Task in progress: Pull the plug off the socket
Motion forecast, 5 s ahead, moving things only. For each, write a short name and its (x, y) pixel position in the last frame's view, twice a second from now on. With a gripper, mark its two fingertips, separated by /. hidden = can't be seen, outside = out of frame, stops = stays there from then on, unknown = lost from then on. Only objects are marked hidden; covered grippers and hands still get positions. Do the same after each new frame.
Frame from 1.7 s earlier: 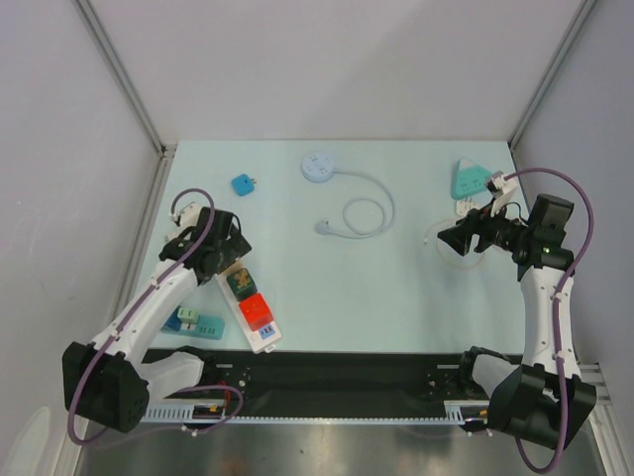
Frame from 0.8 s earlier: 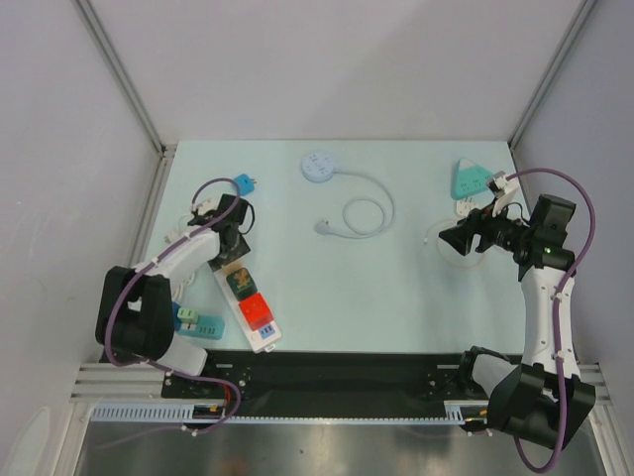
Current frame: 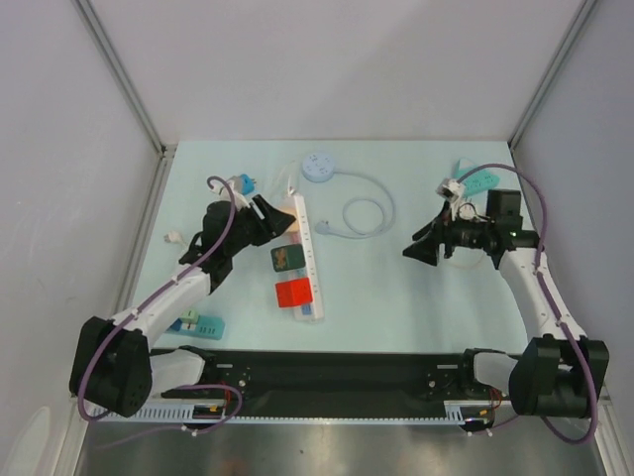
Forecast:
white power strip: (304, 258) (327, 256) (349, 254) (359, 253) (361, 250) (364, 241) (381, 244) stops
beige cube plug: (286, 220) (306, 219) (325, 218) (333, 218) (335, 219) (339, 214) (344, 202) (306, 202) (263, 206) (244, 202) (237, 199)
dark green cube plug: (287, 258) (309, 257) (330, 255) (339, 255) (344, 254) (350, 249) (365, 247) stops
red cube plug: (294, 293) (317, 291) (339, 290) (350, 290) (357, 287) (364, 280) (381, 277) stops
robot's left gripper: (280, 224)/(294, 217) (317, 225)/(329, 217) (328, 222)/(339, 214) (328, 221)/(340, 213) (330, 224)/(342, 216) (332, 218)/(349, 213) (324, 216)/(339, 209) (310, 211)/(328, 205) (252, 213)/(264, 200) (239, 209)/(252, 191) (224, 199)/(242, 179)
robot's right gripper: (403, 251)/(412, 237) (354, 275)/(369, 252) (350, 266)/(369, 250) (353, 265)/(367, 256) (357, 267)/(365, 262) (369, 255)/(377, 250) (383, 251)/(392, 248) stops

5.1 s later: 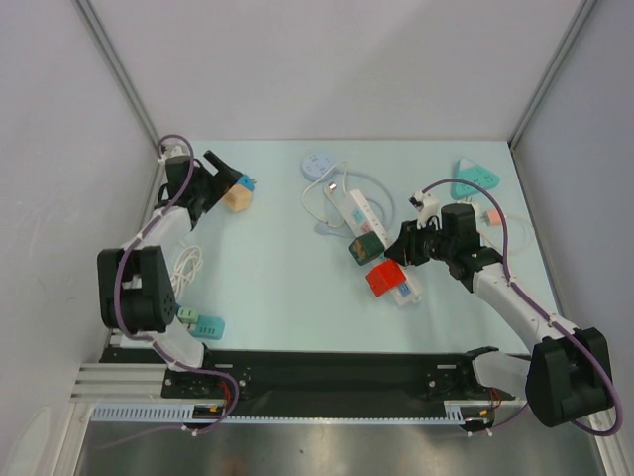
dark green cube plug: (367, 248) (368, 247) (369, 247) (370, 247) (372, 246) (369, 240) (351, 248) (271, 232) (247, 212) (237, 210) (246, 221)
red cube plug: (384, 278) (386, 278) (387, 277) (387, 277) (391, 276) (386, 272) (396, 272) stops
robot's left gripper: (222, 195)/(241, 175) (279, 210)/(299, 201) (341, 246)/(359, 244) (358, 246)/(380, 240) (368, 244)/(383, 238) (364, 237)/(381, 236) (347, 243)/(362, 242) (259, 229)/(273, 219) (239, 210)/(255, 200) (220, 212)/(242, 200) (217, 205)/(241, 192)
robot's right gripper: (386, 252)/(394, 249) (387, 251)/(396, 248) (388, 251)/(396, 248) (388, 251)/(396, 248) (393, 249)/(402, 246) (392, 247)/(400, 244) (399, 246)/(408, 243) stops

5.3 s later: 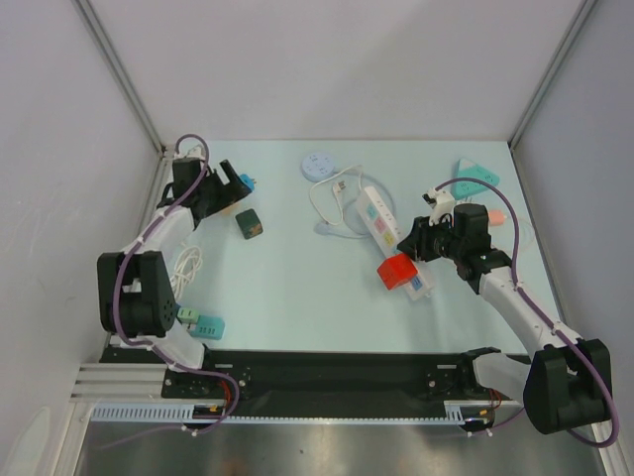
white power strip: (394, 244) (394, 244) (395, 243) (397, 242) (398, 240) (399, 238) (405, 239) (411, 242) stops
red cube plug: (396, 272) (396, 272) (398, 270) (400, 269) (401, 268) (399, 266) (383, 268) (361, 268) (298, 242) (251, 210) (237, 198)
robot's left gripper: (226, 203)/(251, 191) (309, 235)/(330, 231) (365, 266)/(383, 262) (387, 266)/(406, 258) (399, 273)/(413, 265) (399, 270)/(414, 263) (384, 267)/(400, 263) (358, 269)/(375, 269) (290, 239)/(307, 234) (243, 212)/(258, 200) (232, 203)/(245, 189)
robot's right gripper: (400, 245)/(408, 242) (399, 245)/(408, 242) (401, 244)/(410, 242) (402, 243)/(410, 241) (404, 243)/(412, 242) (407, 240)/(416, 238) (404, 238)/(413, 235) (412, 234)/(421, 231) stops

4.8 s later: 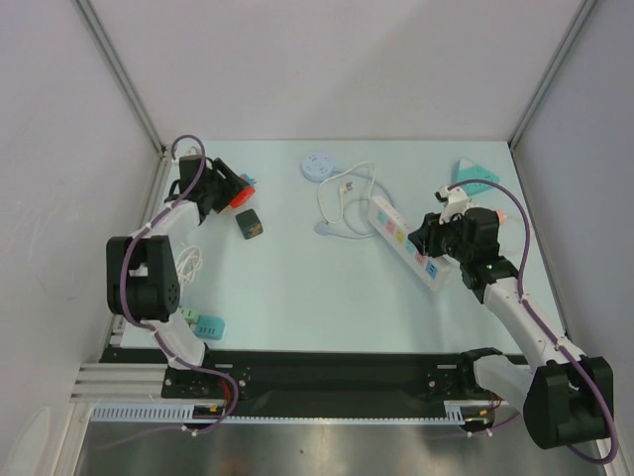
white power strip: (409, 243) (409, 243) (409, 243) (408, 245) (395, 224) (381, 202) (379, 200) (382, 204) stops
red cube plug: (239, 193) (236, 203) stops
round pale blue socket: (318, 167) (318, 167) (318, 167) (318, 167) (312, 161) (304, 154) stops
robot's left gripper: (233, 198)/(247, 185) (230, 209)/(244, 197) (220, 208)/(242, 193) (222, 192)/(247, 178) (242, 208)/(269, 202) (237, 228)/(264, 224) (232, 238)/(257, 229) (222, 247)/(248, 234) (205, 262)/(231, 241) (183, 276)/(207, 247) (154, 304)/(174, 268)
robot's right gripper: (411, 235)/(420, 232) (411, 235)/(420, 232) (411, 235)/(420, 232) (409, 236)/(418, 233) (403, 207)/(411, 206) (389, 185)/(396, 187) (383, 194)/(393, 196) (390, 188)/(411, 183) (383, 246)/(397, 220) (388, 257)/(400, 233) (390, 256)/(402, 233)

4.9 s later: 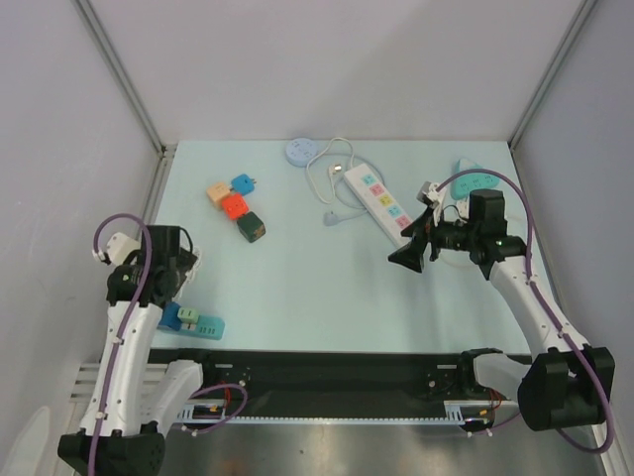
dark green cube plug: (251, 227) (251, 227) (251, 227) (251, 227) (251, 227) (270, 219) (274, 215) stops
teal rectangular power strip: (193, 325) (193, 325) (193, 325) (193, 323) (224, 291) (287, 290) (322, 290) (342, 272) (351, 261) (366, 247) (383, 234)
dark blue cube plug: (169, 316) (169, 316) (169, 316) (170, 314) (200, 282) (264, 273) (300, 274) (320, 258) (328, 251) (329, 250) (290, 233)
small light green plug: (188, 315) (188, 315) (188, 315) (188, 313) (217, 290) (275, 290) (311, 290) (332, 273) (342, 265) (358, 249) (379, 236)
robot's left gripper: (159, 298)/(180, 264) (152, 328)/(165, 291) (159, 330)/(170, 295) (163, 324)/(170, 302) (194, 290)/(202, 270) (263, 278)/(273, 266) (294, 280)/(304, 267) (314, 265)/(323, 250) (324, 258)/(333, 243) (326, 253)/(335, 240) (284, 241)/(298, 232)
robot's right gripper: (389, 256)/(401, 233) (393, 255)/(406, 236) (395, 255)/(408, 237) (396, 255)/(409, 236) (398, 253)/(411, 233) (384, 265)/(393, 244) (350, 290)/(361, 268) (343, 288)/(360, 272) (354, 281)/(359, 278) (372, 263)/(379, 260) (387, 253)/(393, 250)

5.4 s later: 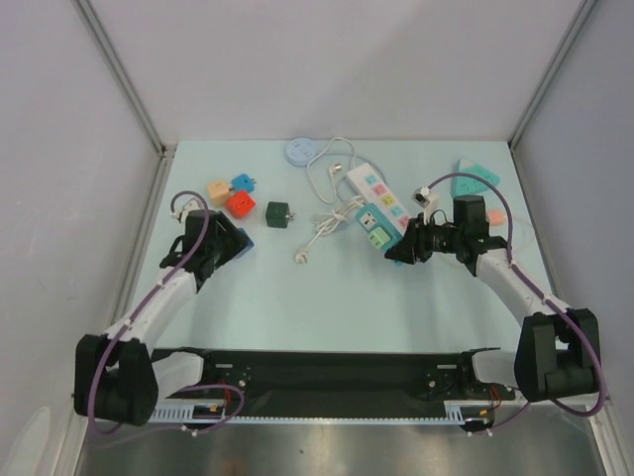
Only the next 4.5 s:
teal rectangular power strip: (381, 234) (381, 234) (382, 234) (382, 237) (384, 237) (387, 234) (396, 226) stops
dark blue cube plug: (238, 244) (231, 230) (234, 240) (235, 251) stops
small light green plug: (378, 237) (378, 237) (380, 237) (379, 242) (381, 242) (384, 243) (387, 245) (321, 236) (262, 230) (251, 231)
robot's left gripper: (229, 251)/(245, 238) (223, 235)/(238, 222) (212, 231)/(236, 211) (248, 226)/(273, 219) (338, 250)/(358, 245) (377, 241)/(393, 227) (387, 237)/(392, 233) (342, 234)/(347, 231) (252, 231)/(259, 228) (250, 225)/(257, 221)
robot's right gripper: (386, 253)/(391, 250) (386, 254)/(391, 250) (388, 253)/(393, 249) (388, 257)/(392, 252) (388, 257)/(393, 253) (389, 257)/(394, 252) (396, 248)/(403, 245) (405, 245)/(411, 241) stops

